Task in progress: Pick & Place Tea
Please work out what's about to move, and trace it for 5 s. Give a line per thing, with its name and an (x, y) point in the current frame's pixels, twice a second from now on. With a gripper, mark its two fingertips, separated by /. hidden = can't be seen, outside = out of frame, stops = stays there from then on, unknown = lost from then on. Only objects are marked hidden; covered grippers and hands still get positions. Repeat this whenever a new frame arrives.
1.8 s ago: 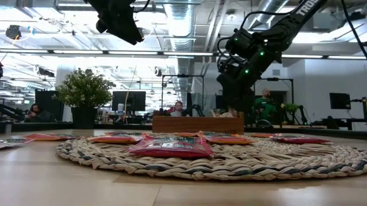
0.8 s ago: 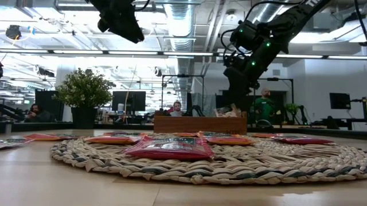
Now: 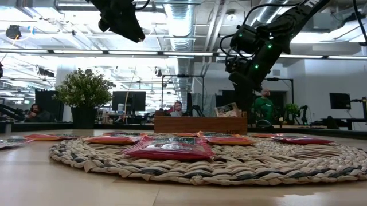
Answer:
beige tea packet: (228, 115) (229, 106) (228, 108) stops
robot's right gripper: (231, 108)/(232, 108) (231, 108)/(231, 109) (231, 93)/(232, 95) (235, 82)/(235, 84) (232, 89)/(232, 92) (234, 94)/(233, 97) (230, 93)/(230, 94) (231, 95)/(231, 95) (232, 96)/(232, 96) stops

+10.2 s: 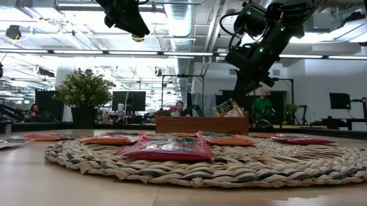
robot's right gripper: (233, 99)/(233, 99) (234, 98)/(234, 98) (238, 97)/(238, 97) (237, 96)/(237, 96) (241, 95)/(241, 95) (244, 97)/(244, 97) (242, 97)/(245, 98) (246, 88)/(252, 91) (242, 109)/(242, 109) (237, 121)/(237, 121) (239, 120)/(239, 120)

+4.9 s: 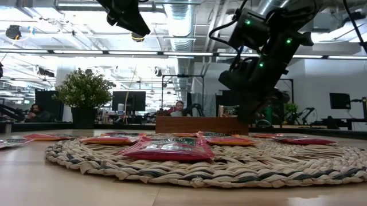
robot's right gripper: (239, 120)/(239, 120) (239, 120)/(239, 120) (241, 120)/(241, 120) (245, 114)/(245, 114) (300, 77)/(300, 77) outside outside outside outside outside (365, 126)/(365, 126)

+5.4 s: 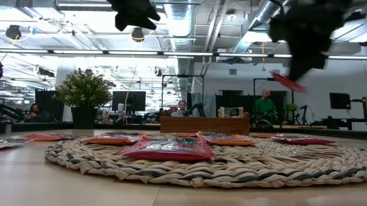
red tea packet: (288, 82) (225, 63) (190, 45) (184, 37) (185, 39) (185, 45) (192, 46) (204, 46) (204, 52) (203, 59) (204, 60)
robot's left gripper: (157, 27)/(160, 19) (180, 26)/(185, 14) (180, 29)/(185, 17) (180, 35)/(185, 23) (184, 42)/(189, 31) (187, 38)/(187, 38) (188, 40)/(188, 40) (206, 42)/(206, 42) (207, 49)/(207, 49) (197, 65)/(197, 65) (206, 50)/(206, 50)
robot's right gripper: (286, 86)/(286, 86) (214, 60)/(214, 60) (187, 42)/(187, 42) (186, 37)/(186, 37) (187, 38)/(187, 38) (189, 40)/(189, 40) (209, 49)/(211, 49) (223, 57)/(224, 57) (210, 46)/(210, 47) (210, 43)/(210, 43) (208, 48)/(208, 48)

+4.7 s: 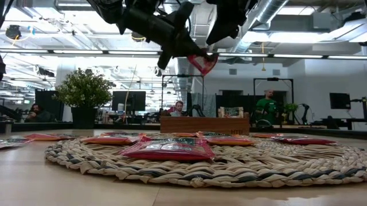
red tea packet: (203, 62) (205, 59) (206, 56) (208, 54) (204, 60) (207, 55) (209, 51) (211, 49) (211, 49) (212, 45) (213, 43)
robot's left gripper: (204, 54)/(204, 54) (207, 49)/(207, 49) (210, 42)/(210, 42) (209, 45)/(209, 45) (206, 51)/(206, 51) (210, 43)/(210, 43) (212, 37)/(212, 37) (212, 37)/(212, 37) (210, 42)/(210, 42) (213, 35)/(213, 35) (213, 33)/(213, 33)
robot's right gripper: (208, 44)/(208, 44) (210, 50)/(210, 50) (219, 58)/(219, 58) (219, 50)/(219, 53) (220, 47)/(218, 55) (216, 42)/(215, 52) (216, 39)/(215, 48) (216, 43)/(216, 43) (216, 37)/(216, 40) (218, 29)/(216, 42) (215, 26)/(213, 38)

